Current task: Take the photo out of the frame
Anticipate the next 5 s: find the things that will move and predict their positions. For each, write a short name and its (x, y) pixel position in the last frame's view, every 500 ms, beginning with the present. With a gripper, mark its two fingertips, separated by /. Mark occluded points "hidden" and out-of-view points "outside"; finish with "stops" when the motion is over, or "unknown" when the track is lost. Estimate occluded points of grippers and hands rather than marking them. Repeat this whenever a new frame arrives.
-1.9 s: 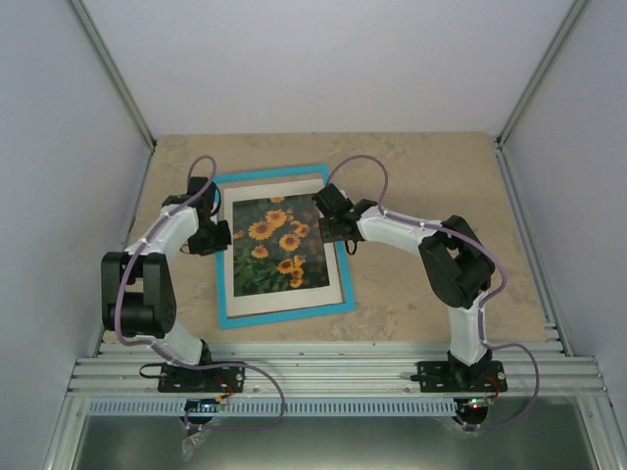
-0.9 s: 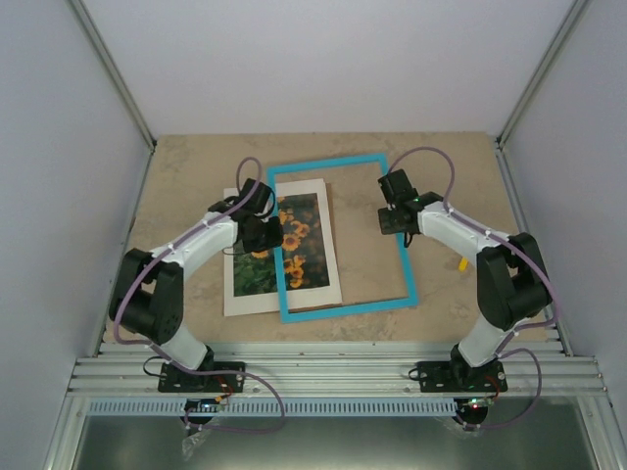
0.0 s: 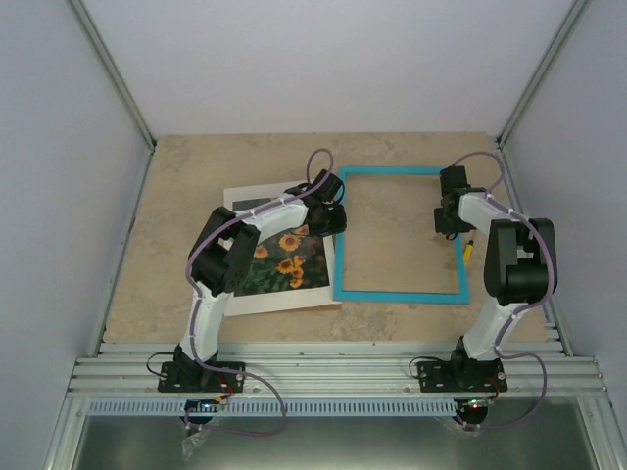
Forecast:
robot's left gripper: (338, 231)/(345, 229) (345, 230)/(352, 228) (344, 232)/(350, 230) (332, 235)/(339, 233) (337, 233)/(343, 231) (339, 235)/(347, 232) (337, 231)/(359, 225) (325, 222)/(351, 214) (266, 229)/(293, 214) (254, 247)/(283, 232) (278, 271)/(314, 272)
robot's right gripper: (449, 227)/(457, 226) (455, 224)/(462, 223) (453, 221)/(461, 221) (440, 221)/(448, 220) (445, 223)/(452, 223) (447, 224)/(456, 223) (439, 217)/(457, 218) (429, 217)/(451, 219) (365, 219)/(389, 217) (322, 254)/(344, 246) (349, 248)/(380, 241)

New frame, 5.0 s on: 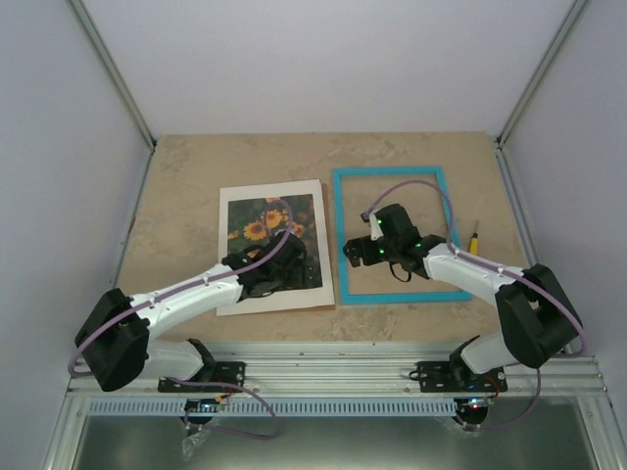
white mat border: (273, 246) (273, 246) (273, 246) (273, 246) (271, 244) (263, 237) (261, 235) (261, 234) (258, 232) (253, 229) (247, 226)
robot's left gripper: (277, 270)/(312, 269) (303, 278)/(339, 289) (304, 288)/(338, 303) (302, 290)/(336, 305) (297, 287)/(331, 300) (282, 287)/(317, 298) (271, 286)/(308, 294) (280, 281)/(316, 287) (280, 281)/(315, 286) (266, 277)/(301, 280) (250, 276)/(285, 276)
robot's right gripper: (344, 250)/(374, 241) (370, 244)/(402, 242) (370, 244)/(402, 242) (368, 245)/(400, 242) (368, 246)/(399, 244) stops

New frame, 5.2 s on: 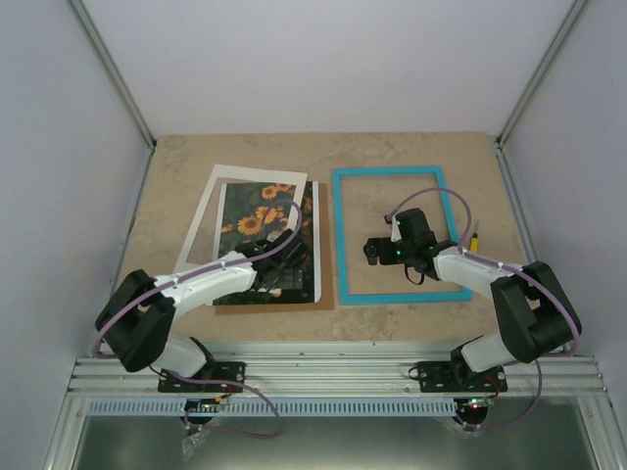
sunflower photo: (267, 242) (267, 242) (267, 242) (267, 242) (267, 241) (268, 241) (269, 240) (271, 240) (274, 240) (281, 238) (304, 234)
robot's left gripper: (258, 275)/(294, 276) (298, 290)/(323, 297) (314, 296)/(324, 300) (315, 298)/(320, 300) (319, 299)/(319, 299) (319, 288)/(319, 288) (318, 284)/(318, 284) (321, 282)/(321, 282) (323, 281)/(329, 282) (306, 273)/(325, 277) (264, 258)/(293, 255)
robot's right gripper: (365, 249)/(395, 247) (365, 249)/(395, 247) (365, 250)/(395, 248) (364, 251)/(395, 248) (359, 248)/(387, 246) (336, 253)/(357, 253) (314, 247)/(328, 250) (307, 244)/(315, 247) (309, 242)/(310, 242) (317, 240)/(317, 240) (339, 238)/(340, 238)

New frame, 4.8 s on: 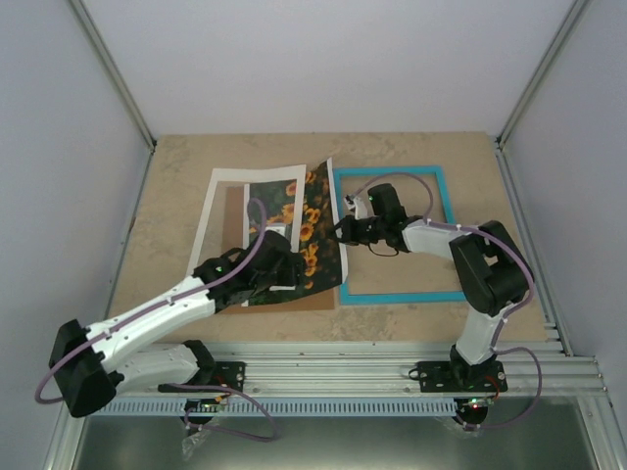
sunflower photo: (292, 235) (323, 233) (347, 221) (311, 216) (279, 212) (259, 230) (265, 238) (270, 240) stops
robot's left gripper: (280, 262)/(305, 263) (252, 256)/(287, 251) (231, 228)/(270, 224) (204, 229)/(243, 218) (184, 232)/(220, 216) (185, 231)/(220, 215) (186, 230)/(221, 214) (186, 229)/(220, 213) (186, 228)/(220, 212) (179, 228)/(213, 211) (153, 231)/(188, 216)
robot's right gripper: (327, 235)/(328, 235) (355, 235)/(355, 235) (377, 227)/(377, 227) (356, 210)/(356, 210) (292, 197)/(292, 197) (293, 237)/(293, 237) (306, 249)/(306, 249) (307, 247)/(307, 247) (307, 245)/(320, 249) (364, 203)/(391, 210) (433, 203)/(473, 208)

